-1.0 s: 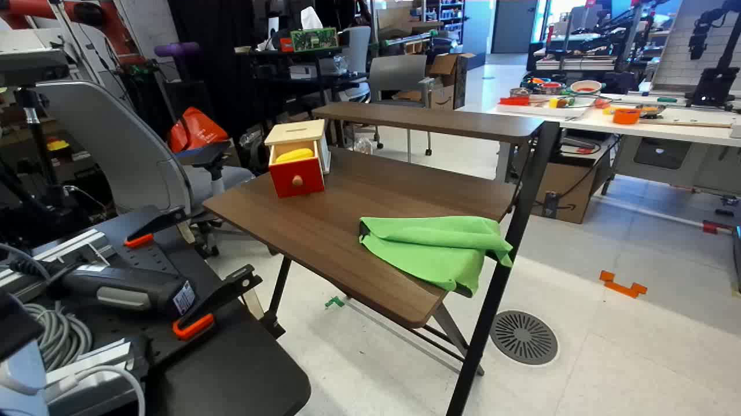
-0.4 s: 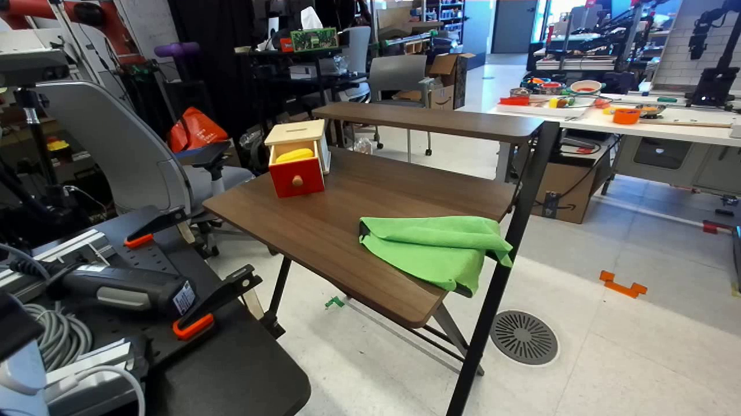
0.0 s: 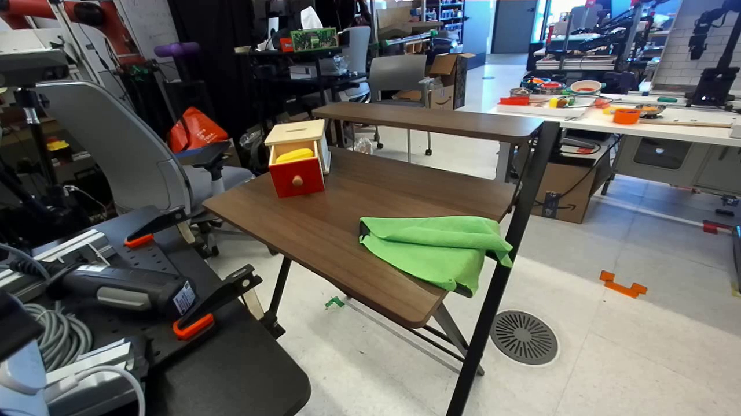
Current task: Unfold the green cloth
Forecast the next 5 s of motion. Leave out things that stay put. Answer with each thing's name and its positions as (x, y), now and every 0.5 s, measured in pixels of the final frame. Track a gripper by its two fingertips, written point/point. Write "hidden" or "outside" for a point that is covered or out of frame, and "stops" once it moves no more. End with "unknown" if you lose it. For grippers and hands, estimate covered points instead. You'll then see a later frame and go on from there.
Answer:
gripper: outside (357, 108)/(329, 89) (407, 180)/(382, 155) (407, 201)/(384, 174) (419, 212)/(401, 183) (412, 241)/(399, 212) (411, 255)/(399, 228) (410, 253)/(405, 242) (411, 247)/(410, 246) (422, 205)/(421, 205) (416, 167)/(416, 166)

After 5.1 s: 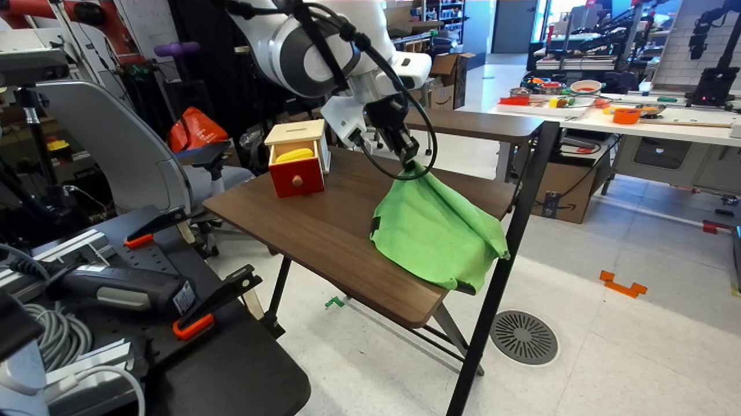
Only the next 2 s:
gripper: (410, 170)/(409, 169) (394, 196)/(394, 195) (391, 192)/(391, 191) (392, 193)/(381, 186) (389, 165)/(367, 150)

